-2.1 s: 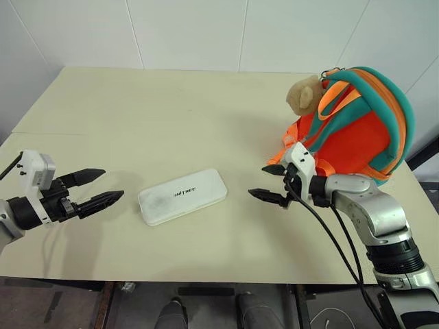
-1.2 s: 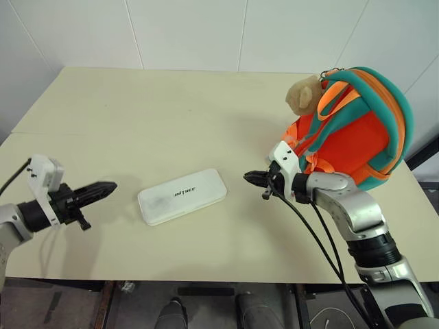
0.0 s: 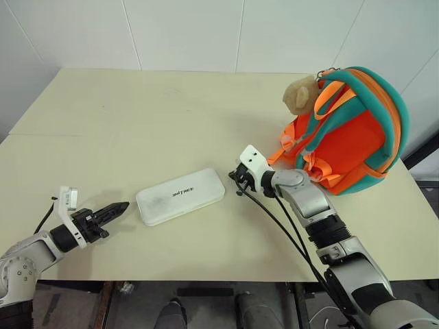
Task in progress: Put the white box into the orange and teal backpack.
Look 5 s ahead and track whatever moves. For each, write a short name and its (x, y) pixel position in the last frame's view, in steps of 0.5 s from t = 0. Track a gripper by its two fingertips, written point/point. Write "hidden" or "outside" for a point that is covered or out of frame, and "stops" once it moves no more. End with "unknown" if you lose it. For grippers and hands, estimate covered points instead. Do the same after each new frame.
white box: (182, 197) (186, 201) (191, 206) (203, 218) (216, 232) stops
left gripper: (128, 202)/(129, 204) (138, 207)/(139, 209) (146, 211)/(147, 213) (156, 215)/(157, 217) (167, 215)/(168, 217) (165, 209)/(166, 211) (165, 206)/(166, 208) (166, 205)/(166, 206) (167, 205)/(168, 207) (170, 210)/(170, 212) (172, 215)/(172, 217)
right gripper: (229, 173)/(228, 175) (231, 183)/(230, 186) (234, 196)/(233, 198) (245, 210)/(245, 213) (248, 219)/(248, 221) (262, 197)/(261, 199) (270, 211)/(269, 214) (274, 229)/(274, 231) (275, 239)/(274, 242) (269, 235)/(268, 237) (263, 230)/(262, 232)

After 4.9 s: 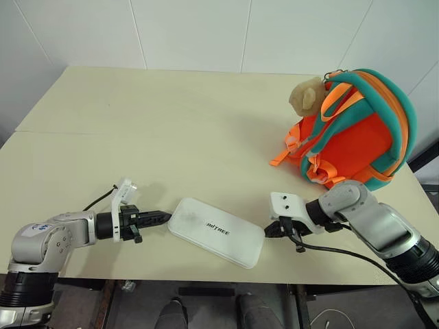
white box: (216, 232) (222, 236) (222, 236) (220, 234) (219, 230) (218, 226) stops
left gripper: (171, 215)/(171, 217) (176, 217)/(176, 219) (171, 210)/(172, 211) (172, 210)/(173, 212) (174, 215)/(174, 217) (173, 217)/(173, 219) (170, 217)/(170, 219) (159, 198)/(163, 197) (159, 202)/(166, 197) (165, 210)/(173, 203) (172, 218)/(180, 209)
right gripper: (263, 231)/(263, 234) (260, 224)/(259, 227) (280, 239)/(279, 241) (272, 239)/(272, 242) (267, 234)/(266, 237) (263, 226)/(262, 228) (261, 219)/(260, 222) (275, 206)/(275, 219) (275, 197)/(275, 220) (272, 196)/(271, 221) (269, 195)/(267, 222)

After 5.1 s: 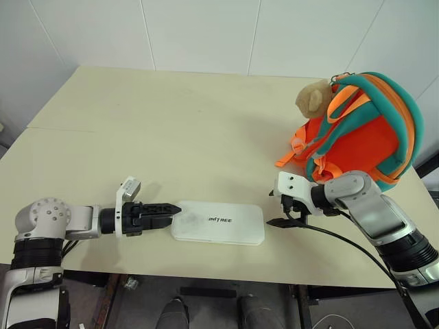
white box: (216, 223) (216, 221) (217, 220) (214, 216) (203, 193) (200, 174) (198, 173) (194, 171) (173, 160) (152, 149) (136, 141)
orange and teal backpack: (351, 131) (351, 131) (351, 131) (353, 131) (361, 134) (362, 134) (354, 132) (345, 129) (316, 135) (287, 141) (263, 147)
tan plush toy keychain: (305, 97) (305, 97) (305, 97) (307, 97) (314, 99) (314, 99) (311, 94) (309, 89) (271, 111) (234, 133) (203, 153)
left gripper: (173, 220)/(182, 210) (178, 220)/(188, 213) (180, 220)/(189, 216) (176, 216)/(185, 215) (166, 192)/(173, 189) (160, 177)/(167, 173) (159, 176)/(166, 172) (156, 175)/(163, 171) (137, 165)/(143, 160) (117, 155)/(123, 150) (102, 148)/(108, 143)
right gripper: (269, 195)/(266, 223) (264, 195)/(262, 223) (264, 190)/(261, 218) (273, 176)/(264, 201) (302, 155)/(282, 175) (329, 159)/(307, 178) (317, 132)/(297, 144) (305, 111)/(292, 115) (283, 136)/(272, 142) (262, 160)/(251, 168) (245, 181)/(236, 191)

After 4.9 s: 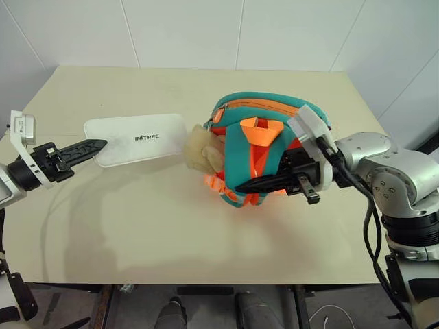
white box: (136, 140) (135, 144) (123, 119) (144, 132) (163, 140) (164, 139) (174, 141) (202, 149) hidden hidden hidden
orange and teal backpack: (264, 145) (259, 155) (261, 163) (263, 162) (272, 166) (270, 164) (268, 164) (260, 162) stops
tan plush toy keychain: (204, 150) (199, 164) (203, 172) (205, 171) (207, 175) (206, 177) (206, 181) (197, 179) (199, 173) stops
left gripper: (102, 147)/(108, 142) (102, 150)/(108, 145) (84, 130)/(91, 129) (91, 132)/(104, 144) (109, 134)/(122, 150) (110, 126)/(120, 145) (120, 123)/(129, 145) (165, 133)/(170, 152) (211, 139)/(212, 155) (191, 129)/(197, 150) (171, 120)/(182, 145)
right gripper: (244, 180)/(235, 189) (250, 187)/(243, 197) (253, 202)/(246, 212) (256, 199)/(249, 209) (259, 205)/(252, 215) (259, 203)/(252, 213) (258, 202)/(251, 212) (254, 202)/(247, 212) (251, 202)/(245, 212) stops

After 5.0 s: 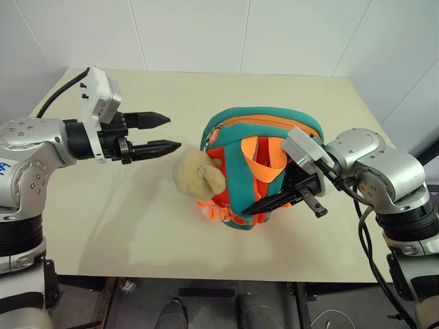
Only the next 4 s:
orange and teal backpack: (259, 163) (259, 163) (259, 163) (259, 162) (254, 163) (247, 165) (240, 166) (243, 163) (251, 160)
tan plush toy keychain: (198, 173) (198, 172) (197, 171) (197, 169) (187, 153) (166, 145) (162, 168) (165, 168) (168, 156)
left gripper: (171, 120)/(182, 145) (173, 126)/(182, 146) (174, 135)/(184, 159) (175, 143)/(185, 172) (175, 132)/(183, 148) (161, 129)/(167, 136) (163, 156)/(167, 163) (163, 154)/(170, 163) (158, 141)/(171, 152)
right gripper: (248, 203)/(241, 213) (247, 202)/(240, 212) (246, 202)/(238, 211) (244, 201)/(237, 210) (241, 199)/(234, 208) (238, 203)/(231, 213) (235, 204)/(227, 214) (250, 189)/(239, 206) (274, 165)/(257, 196)

